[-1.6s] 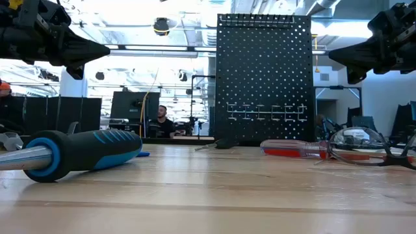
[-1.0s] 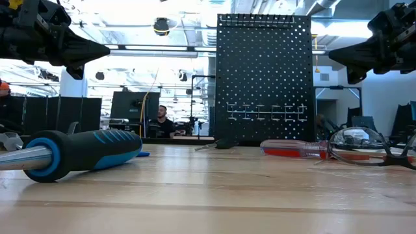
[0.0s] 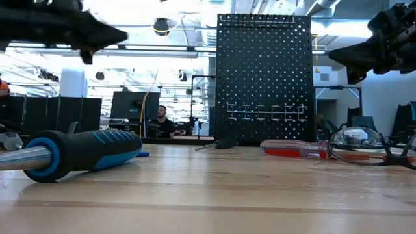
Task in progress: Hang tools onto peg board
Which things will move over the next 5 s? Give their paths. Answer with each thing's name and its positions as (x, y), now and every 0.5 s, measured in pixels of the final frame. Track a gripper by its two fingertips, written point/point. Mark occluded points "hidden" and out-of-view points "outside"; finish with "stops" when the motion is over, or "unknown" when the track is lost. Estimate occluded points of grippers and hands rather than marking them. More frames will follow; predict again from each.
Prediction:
grey and black screwdriver: hidden hidden hidden hidden hidden hidden (190, 74) (215, 59) (234, 66) (235, 72) (236, 83)
robot's left gripper: (135, 36)/(135, 36) (172, 60)/(174, 61) (155, 108)/(163, 111) (97, 103)/(107, 110) (80, 138)/(93, 144) (97, 147)/(101, 148) (192, 75)/(195, 73) (223, 46)/(226, 44) (237, 57)/(240, 55) (239, 64)/(242, 63) (240, 74)/(243, 73)

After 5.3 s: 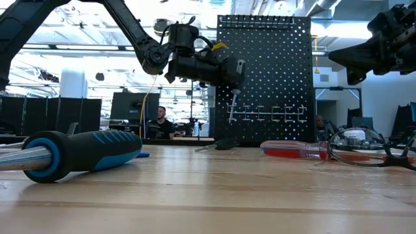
grey and black screwdriver: (237, 89) (235, 95) (234, 100) stops
robot's left gripper: (240, 79)/(243, 78) (238, 85)/(244, 84) (226, 76)/(231, 76) (188, 59)/(191, 60) (133, 90)/(131, 89) (148, 106)/(146, 106) (142, 113)/(141, 114) (145, 107)/(145, 106) (146, 106)/(146, 106) (145, 108)/(145, 108) (144, 109)/(144, 109)
robot's right gripper: (330, 58)/(329, 59) (330, 58)/(329, 59) (330, 58)/(329, 59) (330, 58)/(329, 59) (330, 58)/(329, 59) (330, 58)/(329, 59) (329, 49)/(329, 50) (331, 17)/(323, 28) (294, 54)/(291, 72) (277, 131)/(284, 132) (278, 139)/(284, 140)

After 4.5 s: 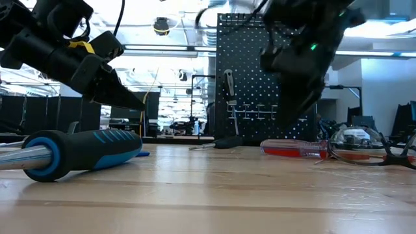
red and clear screwdriver: (313, 150) (315, 150) (318, 149) (293, 125) (253, 56) (249, 13) (255, 3) (257, 2) stops
robot's left gripper: (145, 108)/(145, 108) (144, 109)/(144, 109) (144, 109)/(144, 109) (145, 107)/(145, 107) (165, 53)/(163, 49) (223, 47)/(223, 42) (249, 44)/(252, 36) (250, 40)/(257, 32) (252, 44)/(256, 40) (262, 56)/(266, 53) (265, 49)/(265, 49)
robot's right gripper: (277, 131)/(284, 132) (278, 139)/(284, 140) (275, 161)/(283, 160) (241, 106)/(245, 107) (232, 3)/(233, 9) outside outside outside outside outside outside

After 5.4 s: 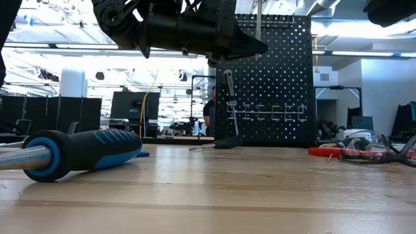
red and clear screwdriver: (259, 3) (257, 1) (242, 7) (228, 2) (225, 1) (228, 5) (229, 10) (230, 15) stops
robot's left gripper: (267, 46)/(267, 46) (267, 43)/(267, 43) (248, 48)/(248, 48) (234, 35)/(234, 35) (230, 23)/(230, 23) (235, 33)/(235, 33) (233, 40)/(233, 40) (232, 43)/(232, 43) (229, 47)/(231, 46) (222, 54)/(229, 50) (210, 45)/(216, 42)
robot's right gripper: outside outside outside (258, 25)/(264, 37) (250, 64)/(257, 72) (249, 62)/(256, 70) (250, 62)/(256, 70) (250, 62)/(256, 70) (250, 62)/(256, 70) (251, 60)/(257, 68) (283, 50)/(282, 58)

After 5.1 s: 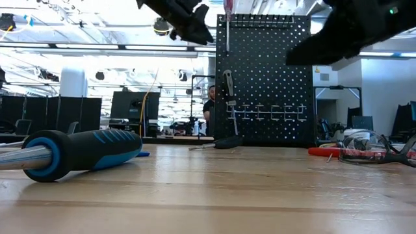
blue and clear screwdriver: hidden hidden hidden hidden (403, 92) (368, 81) (309, 63) (287, 54) stops
robot's left gripper: (206, 44)/(212, 42) (197, 58)/(203, 57) (198, 79)/(202, 80) (194, 88)/(197, 89) (194, 88)/(197, 89) (214, 74)/(217, 72) (251, 82)/(254, 81) (265, 75)/(266, 72) (294, 84)/(301, 77) (282, 110)/(290, 109) (273, 110)/(280, 111)
robot's right gripper: (289, 59)/(288, 65) (335, 70)/(329, 79) outside outside (409, 119)/outside (330, 63)/(334, 68) (270, 2)/(271, 10) (281, 16)/(282, 24) (282, 19)/(282, 26) (282, 20)/(283, 27) (285, 19)/(286, 26)

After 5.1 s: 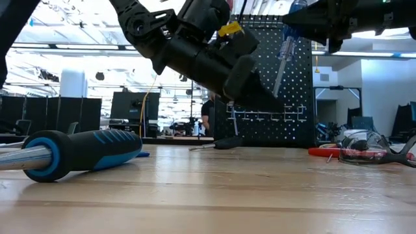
blue and clear screwdriver: (286, 54) (285, 55) (281, 55) (276, 49) (276, 48) (277, 45) (279, 32) (265, 11) (247, 3) (239, 5) (239, 5)
robot's left gripper: (274, 108)/(280, 108) (276, 104)/(284, 103) (265, 94)/(272, 94) (240, 81)/(244, 79) (258, 92)/(263, 91) (257, 88)/(258, 88) (267, 72)/(267, 72) (261, 26)/(261, 26) (242, 25)/(243, 25) (240, 28)/(240, 28) (240, 28)/(240, 28)
robot's right gripper: (286, 18)/(286, 25) (286, 19)/(286, 26) (285, 21)/(286, 27) (286, 16)/(286, 23) (286, 17)/(286, 24) (286, 17)/(286, 25) (318, 4)/(321, 14) (311, 16)/(316, 23) stops

